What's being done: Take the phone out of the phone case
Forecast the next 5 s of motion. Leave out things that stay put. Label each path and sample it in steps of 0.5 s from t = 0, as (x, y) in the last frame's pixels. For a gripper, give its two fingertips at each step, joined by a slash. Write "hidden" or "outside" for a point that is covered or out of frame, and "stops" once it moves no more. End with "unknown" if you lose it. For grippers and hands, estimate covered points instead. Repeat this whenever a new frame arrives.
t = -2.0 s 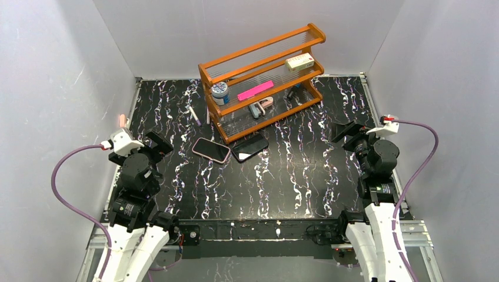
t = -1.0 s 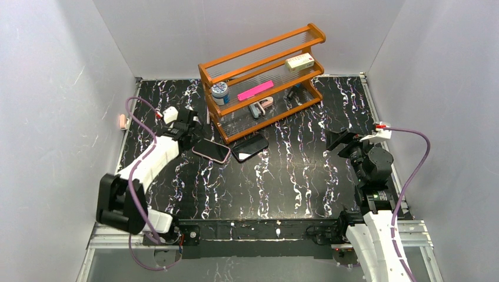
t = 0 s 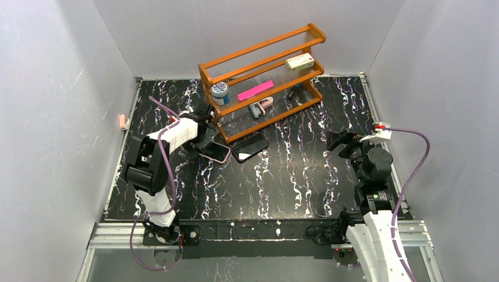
black smartphone: (211, 150) (211, 158) (212, 168) (230, 171) (230, 171) (230, 171) (230, 171) (231, 171) (239, 172) (246, 170) (246, 169)
pink phone case: (211, 150) (211, 158) (212, 168) (230, 171) (230, 171) (230, 171) (230, 171) (231, 171) (239, 172) (246, 170) (246, 169)
robot's left gripper: (199, 154)/(212, 138) (201, 156)/(213, 143) (199, 166)/(214, 157) (222, 166)/(223, 165) (217, 169)/(234, 161) (222, 167)/(243, 166) (222, 172)/(243, 172) (226, 172)/(242, 171) (233, 173)/(247, 166) (244, 172)/(253, 161) (245, 173)/(253, 161)
robot's right gripper: (328, 131)/(348, 136) (328, 131)/(348, 136) (308, 140)/(326, 140) (271, 160)/(285, 156) (260, 167)/(275, 162) (272, 157)/(290, 154) (275, 158)/(293, 155) (265, 169)/(281, 164) (253, 177)/(267, 173) (248, 179)/(259, 176) (257, 178)/(258, 178)

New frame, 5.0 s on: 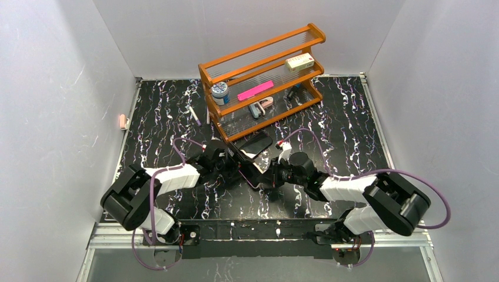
black smartphone: (246, 169) (255, 163) (257, 158) (255, 163) (253, 166) (250, 166) (246, 160) (240, 148) (230, 142) (233, 138) (234, 134)
pink phone case: (246, 169) (255, 163) (257, 158) (255, 163) (253, 166) (250, 166) (246, 160) (240, 148) (230, 142) (233, 138) (234, 134)
robot's left gripper: (245, 174)/(253, 161) (228, 144)/(247, 142) (226, 133)/(241, 152) (243, 147)/(246, 170) (253, 160)/(252, 178) (255, 167)/(255, 170) (250, 164)/(250, 165) (244, 141)/(245, 142) (226, 134)/(227, 134) (228, 131)/(228, 131) (227, 128)/(227, 127)
robot's right gripper: (258, 179)/(259, 178) (265, 173)/(267, 173) (270, 166)/(272, 164) (268, 170)/(269, 168) (266, 168)/(266, 167) (263, 168)/(264, 167) (260, 165)/(266, 147) (262, 146)/(279, 133) (256, 143)/(270, 139) (244, 145)/(250, 147) (244, 144)/(244, 144)

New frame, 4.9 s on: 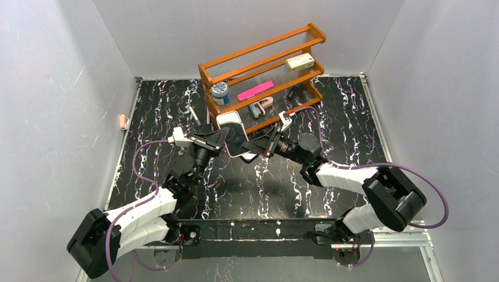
robot's left gripper: (228, 128)/(228, 128) (224, 126)/(224, 124) (236, 125)/(236, 124) (229, 123)/(229, 123) (226, 120)/(226, 120) (227, 120)/(226, 120) (225, 119)/(225, 118) (229, 122)/(229, 121) (227, 126)/(227, 125) (232, 124)/(232, 124) (234, 126)/(234, 125)
robot's right gripper: (244, 144)/(244, 144) (247, 144)/(248, 144) (249, 144)/(249, 144) (250, 144)/(252, 143) (243, 149)/(244, 147) (242, 148)/(242, 148) (240, 145)/(240, 145) (239, 153)/(239, 152) (246, 156)/(252, 144) (244, 161)/(245, 147) (239, 157)/(239, 151)

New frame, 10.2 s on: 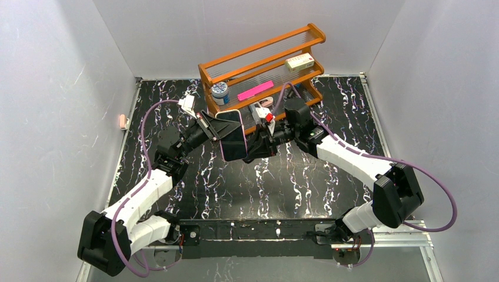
black smartphone: (232, 136) (230, 130) (234, 133) (238, 138) (250, 145) (259, 151) (264, 156) stops
pink phone case: (232, 136) (230, 130) (234, 133) (238, 138) (250, 145) (259, 150) (264, 154) (265, 154) (267, 154) (265, 153) (266, 150)
robot's left gripper: (240, 124)/(240, 124) (236, 118)/(236, 118) (240, 120)/(240, 119) (242, 132)/(245, 130) (228, 137)/(240, 134) (246, 149)/(262, 155) (253, 152)/(269, 160) (254, 153)/(269, 161) (256, 155)/(268, 161) (251, 156)/(266, 165) (248, 155)/(264, 166)
robot's right gripper: (243, 157)/(243, 155) (242, 150)/(241, 148) (240, 145)/(240, 141) (245, 152)/(245, 152) (256, 157)/(256, 157) (262, 161)/(262, 162) (262, 162)/(263, 162) (264, 163)/(264, 163) (264, 163)/(265, 164) (264, 162)/(265, 163) (264, 159)/(265, 159)

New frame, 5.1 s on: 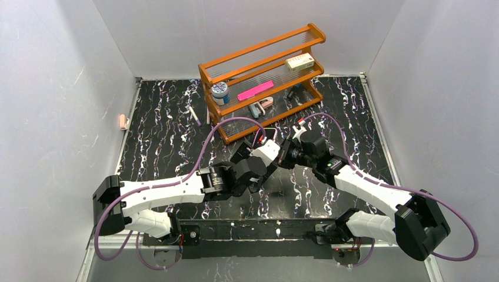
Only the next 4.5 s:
black smartphone: (264, 156) (264, 156) (263, 155) (263, 154) (262, 155) (258, 162) (251, 170) (239, 169) (225, 165) (216, 159)
pink phone case: (266, 150) (265, 150) (265, 149) (266, 148) (267, 149) (268, 151) (274, 145) (288, 144) (297, 149) (297, 150)
robot's left gripper: (248, 154)/(264, 166) (250, 150)/(264, 163) (252, 152)/(259, 158) (252, 149)/(259, 156) (257, 153)/(257, 153) (259, 162)/(259, 162) (260, 167)/(260, 167) (240, 167)/(240, 167) (220, 165)/(221, 165) (213, 164)/(213, 164)
robot's right gripper: (264, 159)/(265, 159) (264, 159)/(264, 160) (263, 156)/(263, 157) (263, 155)/(264, 156) (264, 155)/(265, 155) (265, 160)/(265, 160) (276, 151)/(276, 152) (295, 150)/(296, 150) (297, 157)/(302, 161) (299, 148)/(315, 156)

